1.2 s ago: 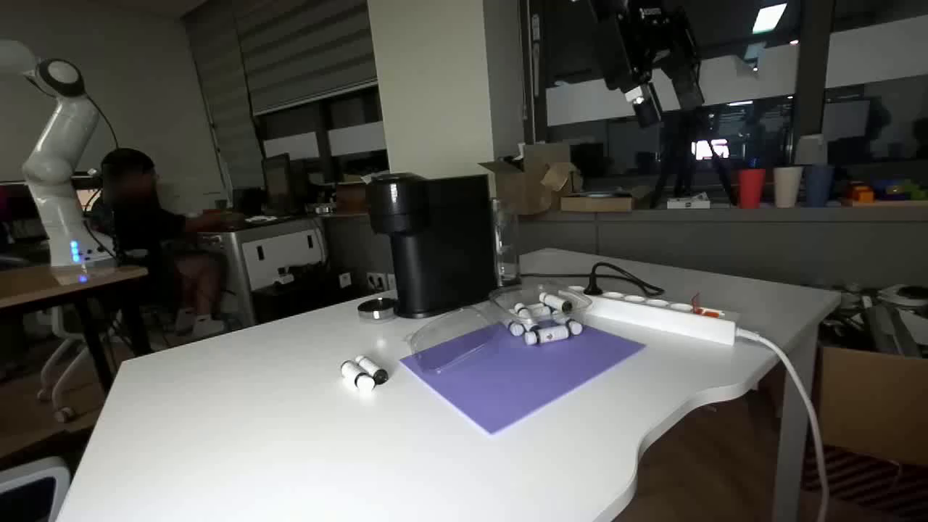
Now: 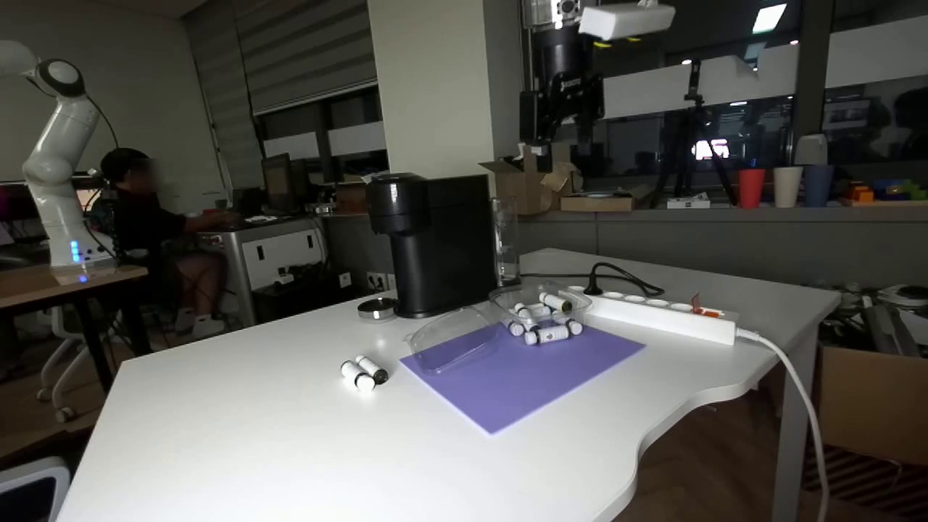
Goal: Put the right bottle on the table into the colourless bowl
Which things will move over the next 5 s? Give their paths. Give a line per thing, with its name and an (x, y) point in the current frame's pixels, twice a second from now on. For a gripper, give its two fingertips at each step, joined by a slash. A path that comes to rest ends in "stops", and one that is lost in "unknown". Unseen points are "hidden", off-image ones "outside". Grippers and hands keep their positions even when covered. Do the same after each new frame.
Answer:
black robot gripper: (544, 171)/(586, 155) (453, 248)/(496, 229) (410, 290)/(455, 267) (410, 294)/(455, 270) (401, 307)/(446, 282) (383, 331)/(429, 305) (369, 351)/(415, 324) (362, 364)/(407, 337) (363, 363)/(408, 337) stops

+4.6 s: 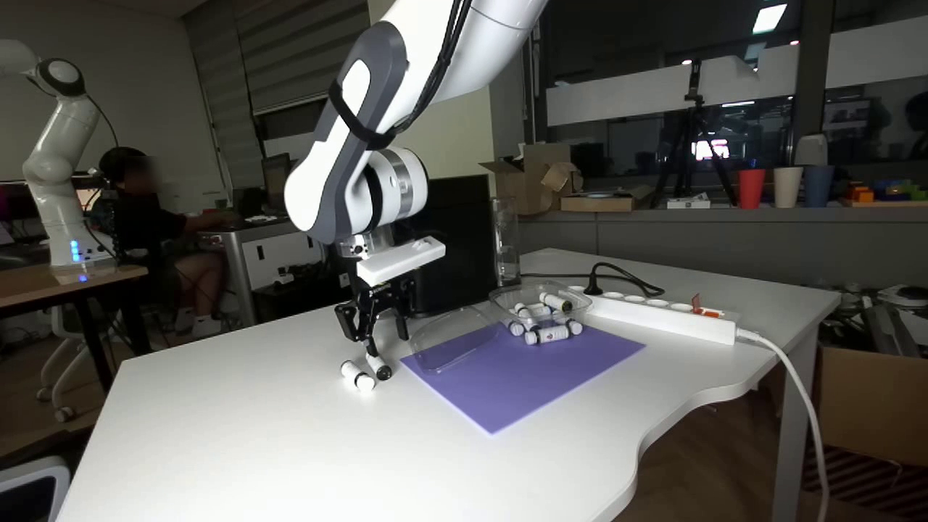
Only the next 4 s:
small white bottle with black cap: (378, 365) (372, 367) (372, 367) (378, 365) (388, 360) (410, 343) (444, 313) (477, 284) (511, 280)
black robot gripper: (373, 358)/(405, 339) (368, 361)/(409, 337) (363, 366)/(409, 341) (363, 367)/(406, 344) (373, 362)/(399, 347) (397, 344)/(411, 337) (432, 314)/(446, 308) (468, 284)/(481, 278) (502, 280)/(515, 275)

